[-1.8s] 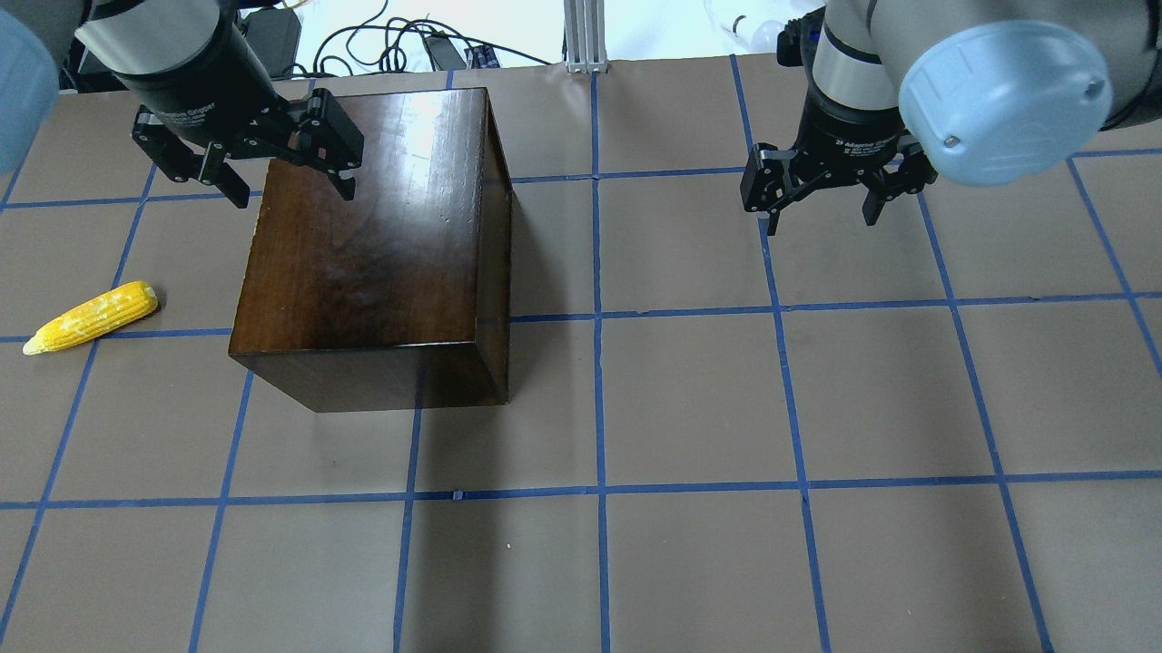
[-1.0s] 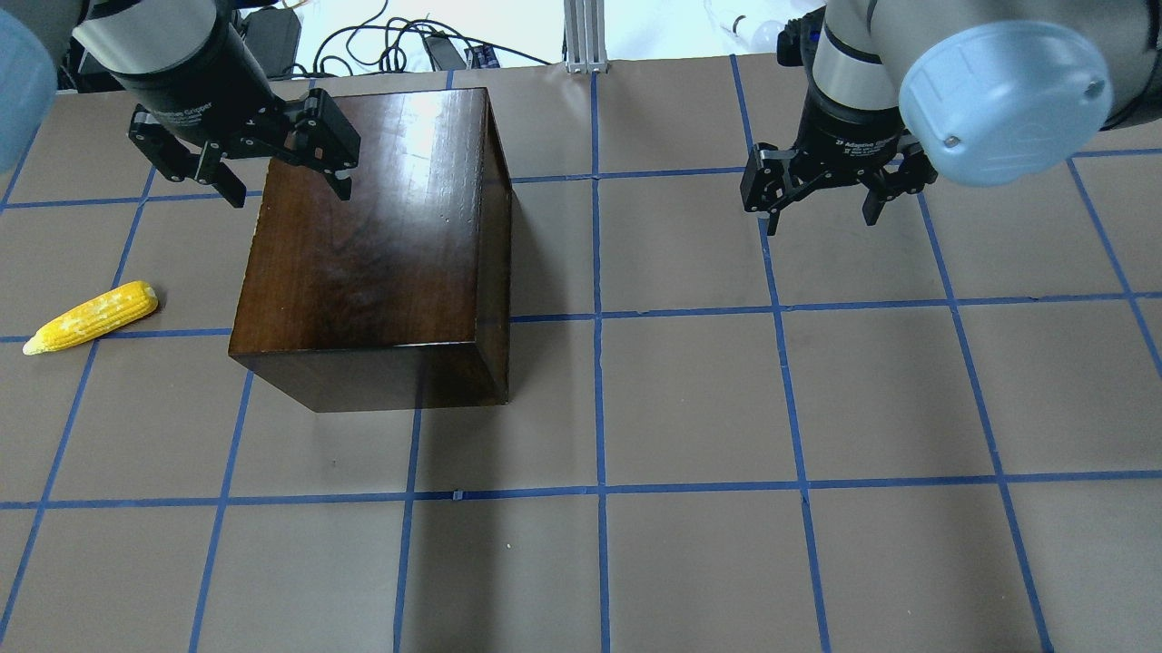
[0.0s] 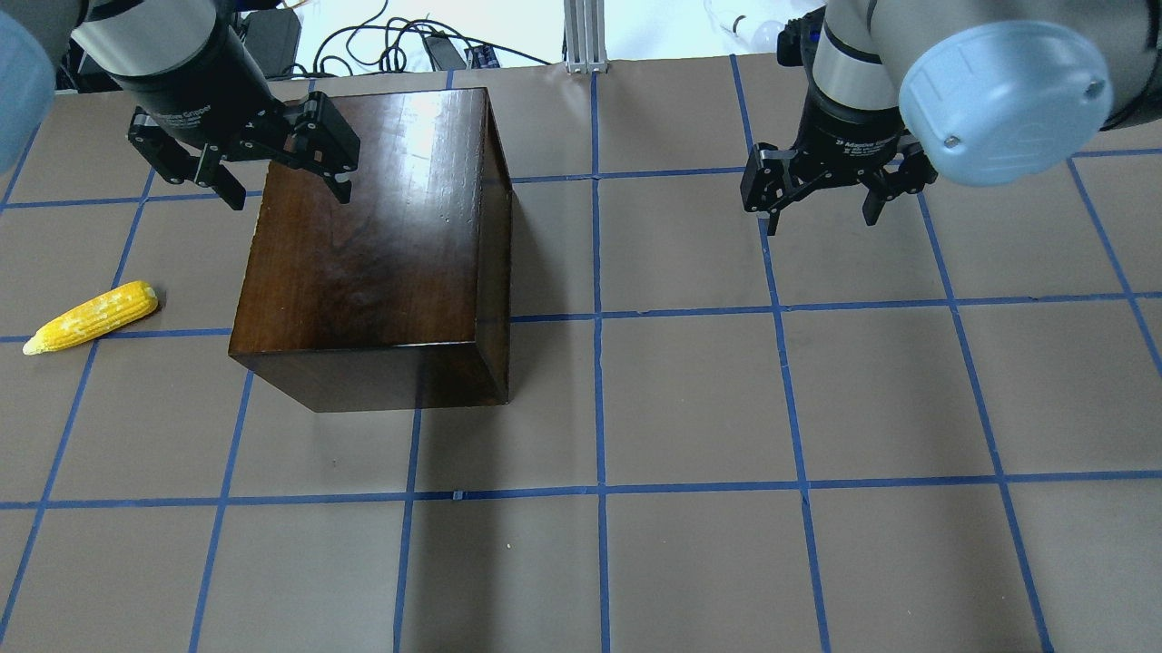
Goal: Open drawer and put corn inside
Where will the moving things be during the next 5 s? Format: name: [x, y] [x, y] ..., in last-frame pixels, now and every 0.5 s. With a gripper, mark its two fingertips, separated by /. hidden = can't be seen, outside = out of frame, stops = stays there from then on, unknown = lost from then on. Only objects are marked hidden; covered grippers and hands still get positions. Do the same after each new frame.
robot's left gripper: [248, 202]/[344, 195] [248, 202]/[345, 194] [250, 202]/[346, 194] [251, 204]/[347, 196] [250, 209]/[345, 203] [221, 205]/[310, 202] [153, 209]/[231, 204] [131, 220]/[198, 214] [142, 224]/[201, 218] [165, 233]/[218, 223] [188, 231]/[237, 219]

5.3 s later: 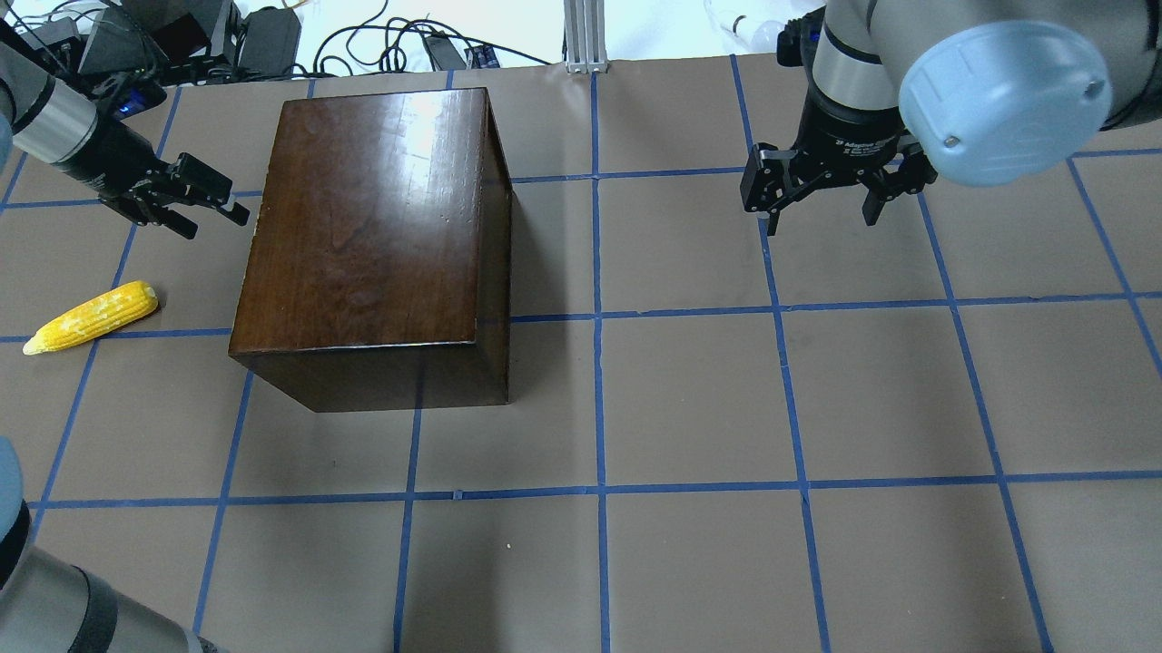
wooden drawer with pale interior: hidden hidden hidden hidden hidden [345, 243] [336, 244] [319, 245] [304, 246] [292, 247] [281, 248]
robot's left gripper: [199, 233]/[247, 220] [211, 247]/[258, 232] [217, 252]/[263, 236] [225, 255]/[270, 238] [231, 258]/[276, 240] [227, 253]/[272, 237] [207, 246]/[256, 235] [186, 245]/[238, 236] [169, 249]/[222, 239] [156, 252]/[208, 240] [145, 253]/[198, 240]

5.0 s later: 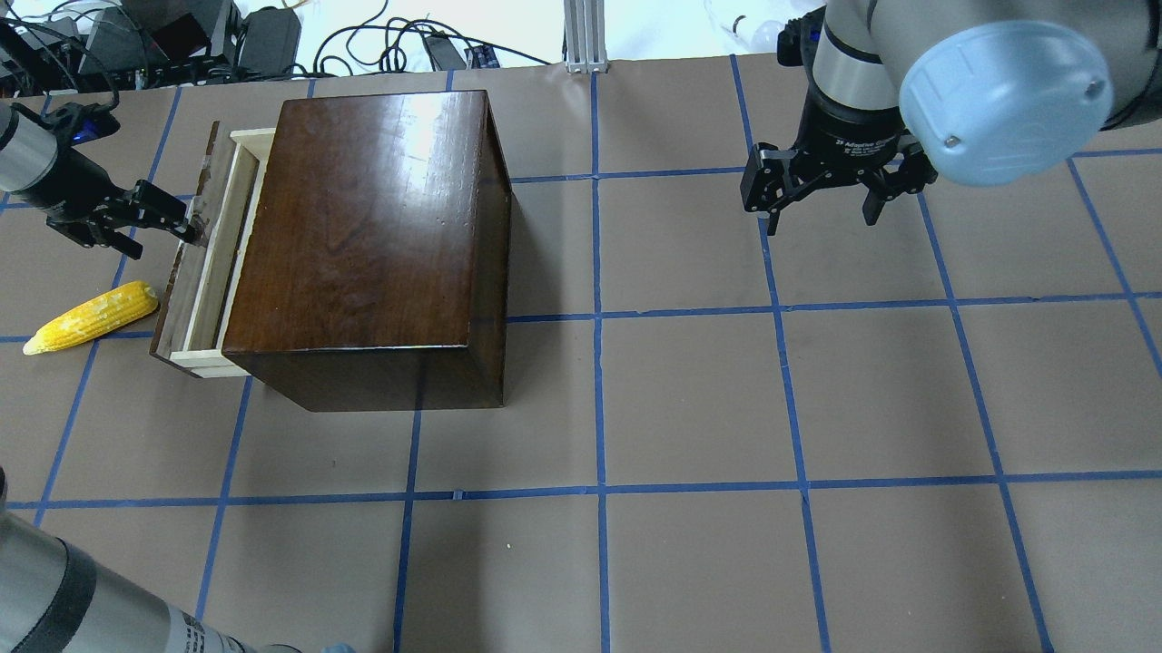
robot's left gripper: [144, 253]/[197, 240] [137, 250]/[190, 237] [109, 238]/[166, 228] [56, 247]/[111, 253] [38, 266]/[72, 296] [45, 271]/[55, 315] [64, 278]/[64, 326] [86, 283]/[85, 331] [96, 289]/[98, 338] [100, 297]/[102, 344] [102, 299]/[103, 344]

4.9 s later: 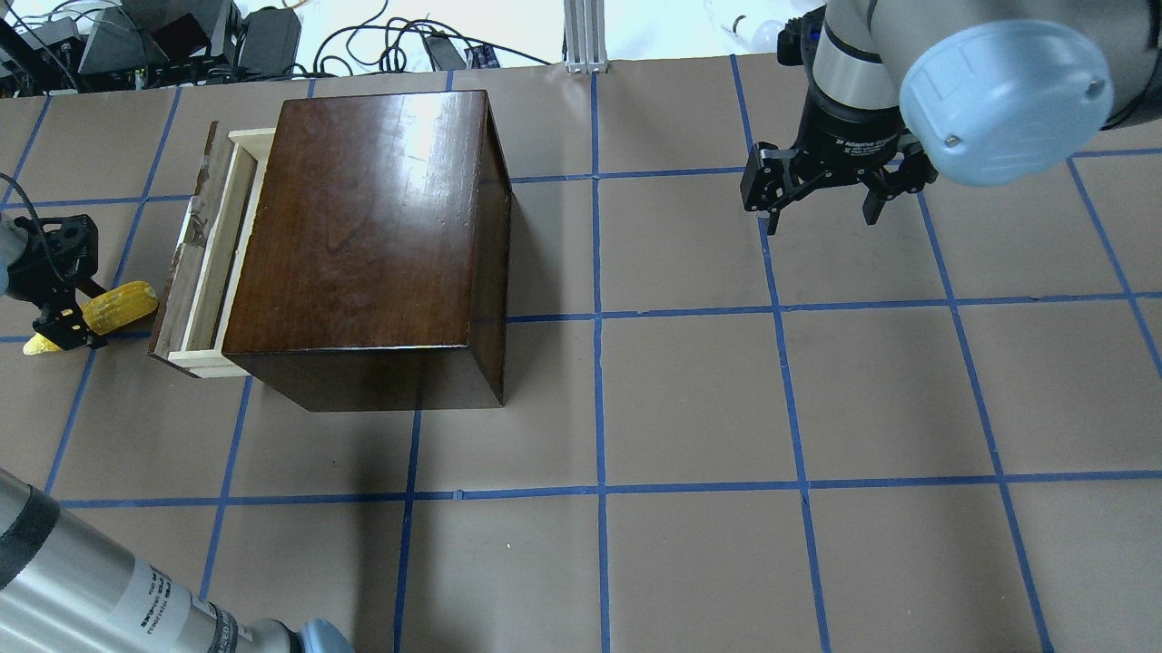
yellow corn cob: [93, 317] [91, 316] [66, 295] [36, 239] [35, 182] [88, 182] [142, 183] [173, 198] [208, 220] [237, 247] [235, 247]
robot's left gripper: [102, 299]/[103, 345] [103, 311]/[104, 333] [78, 289]/[81, 312] [35, 240]/[42, 258] [29, 175]/[41, 188] [90, 166]/[109, 172] [144, 184]/[166, 183] [184, 202]/[205, 200] [192, 211]/[219, 208] [170, 206]/[230, 201] [148, 192]/[219, 186]

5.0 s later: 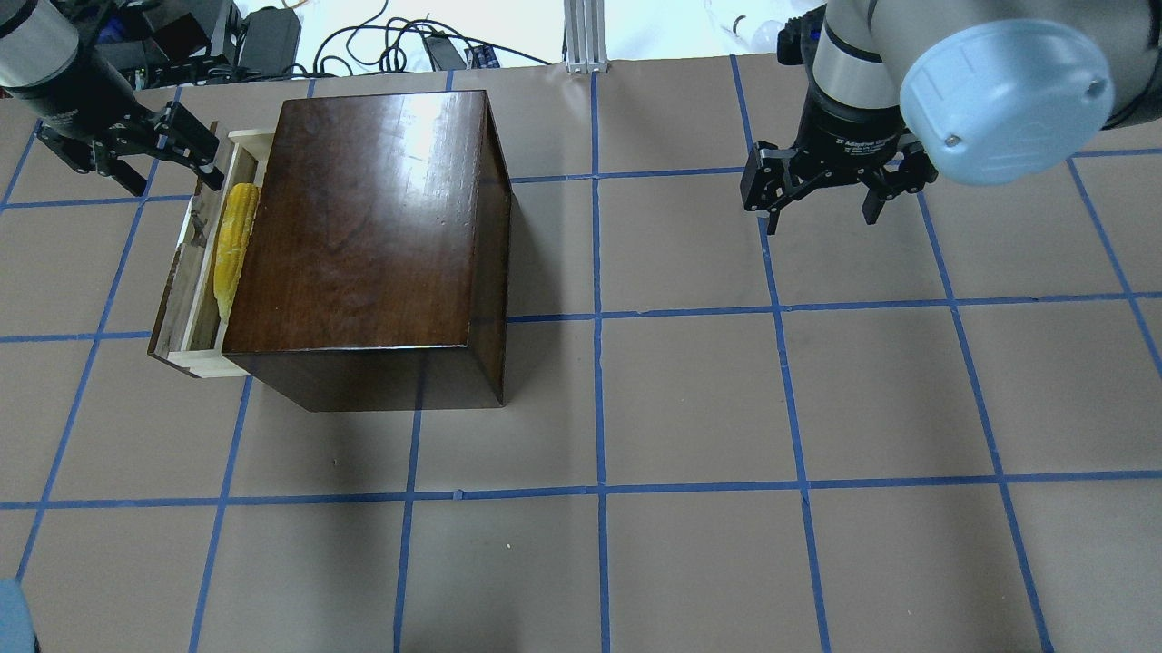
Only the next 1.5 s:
robot's left gripper: [146, 190]/[218, 184] [164, 170]/[243, 168] [241, 183]/[331, 181] [287, 207]/[380, 211]

